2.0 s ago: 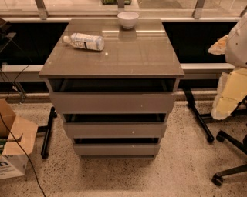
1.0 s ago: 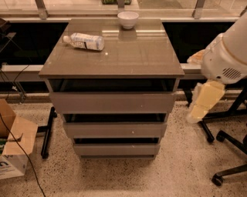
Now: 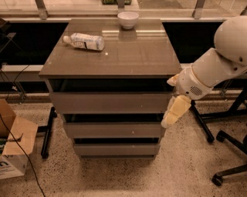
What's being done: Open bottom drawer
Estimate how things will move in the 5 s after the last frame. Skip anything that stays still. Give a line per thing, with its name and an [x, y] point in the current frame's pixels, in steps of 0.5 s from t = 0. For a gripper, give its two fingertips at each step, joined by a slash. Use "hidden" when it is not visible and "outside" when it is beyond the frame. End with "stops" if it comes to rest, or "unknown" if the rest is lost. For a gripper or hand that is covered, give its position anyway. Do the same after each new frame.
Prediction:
robot gripper: [164, 125]/[167, 82] [149, 129]/[150, 87] [141, 135]/[141, 96] [136, 141]/[135, 106] [130, 146]/[130, 115] [129, 150]/[129, 119] [125, 157]/[127, 127] [121, 164]/[124, 135] [117, 169]/[122, 142] [116, 170]/[122, 146] [116, 169]/[124, 147]

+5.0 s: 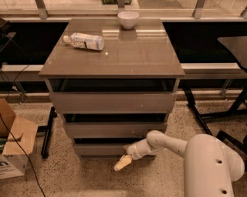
grey bottom drawer: [117, 147] [117, 147] [117, 147] [117, 147] [117, 147] [116, 148] [116, 151] [116, 152] [116, 150] [117, 149] [117, 148]
robot gripper: [116, 169]/[124, 147] [115, 167]/[124, 145] [115, 164]/[125, 142] [115, 161]/[125, 142] [115, 159]/[125, 141] [115, 156]/[123, 142] [117, 155]/[119, 147] [116, 157]/[117, 150] [115, 155]/[118, 147] [112, 160]/[121, 143] [113, 164]/[123, 143]

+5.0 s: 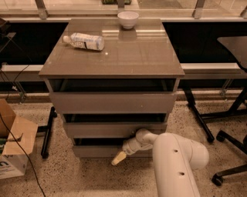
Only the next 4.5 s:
grey bottom drawer: [117, 148] [116, 150] [116, 153] [116, 155] [116, 156] [116, 158] [116, 161] [116, 163] [116, 166] [117, 168]
robot gripper: [113, 164]/[123, 143] [115, 161]/[122, 147] [117, 159]/[120, 150] [117, 162]/[119, 152] [117, 165]/[119, 156] [116, 170]/[120, 158] [116, 178]/[124, 159] [118, 185]/[127, 164] [120, 191]/[130, 169] [121, 195]/[133, 173]

